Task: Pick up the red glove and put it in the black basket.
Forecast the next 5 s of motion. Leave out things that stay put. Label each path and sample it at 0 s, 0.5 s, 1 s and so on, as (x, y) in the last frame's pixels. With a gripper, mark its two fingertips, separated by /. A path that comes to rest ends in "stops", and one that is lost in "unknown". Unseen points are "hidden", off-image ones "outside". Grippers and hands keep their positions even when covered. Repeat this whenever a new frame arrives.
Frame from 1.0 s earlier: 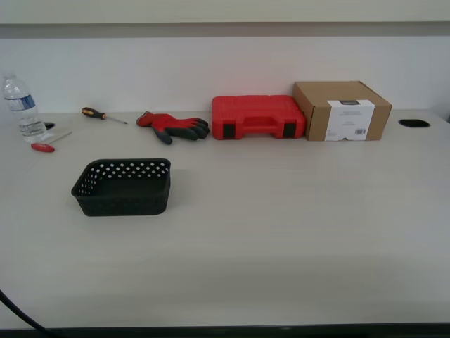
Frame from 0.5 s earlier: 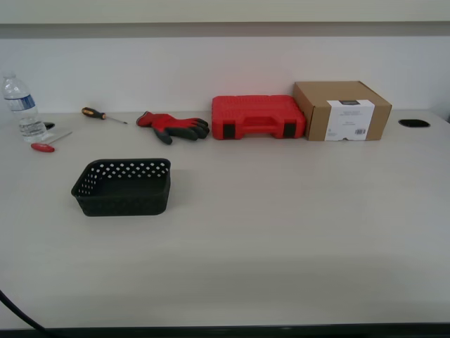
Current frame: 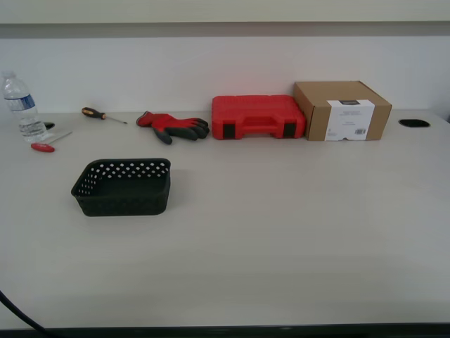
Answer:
red and black glove: (172, 127) (172, 127) (172, 127) (172, 127) (172, 127) (172, 127) (172, 127) (172, 124) (174, 106) (159, 84) (145, 100)
robot's left gripper: outside (132, 23)/(132, 23) (164, 91)/(164, 91) (155, 99)/(161, 98) (156, 123)/(166, 121) (156, 119)/(168, 117) (160, 144)/(178, 140) (168, 138)/(169, 138) (169, 98)/(169, 98) (155, 58)/(155, 58) (141, 66)/(141, 66)

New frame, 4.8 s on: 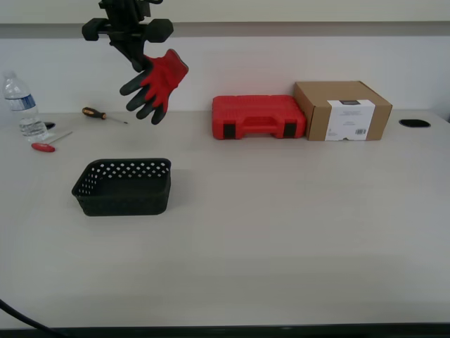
red and black glove: (155, 86) (130, 120) (122, 147) (121, 159) (119, 172) (117, 173) (110, 174) stops
robot's left gripper: (144, 67)/(145, 67) (122, 102)/(123, 102) (110, 130)/(111, 130) (102, 150)/(102, 150) (117, 170)/(117, 170) (107, 168)/(129, 167) (104, 141)/(127, 140) (101, 33)/(123, 30) outside outside outside

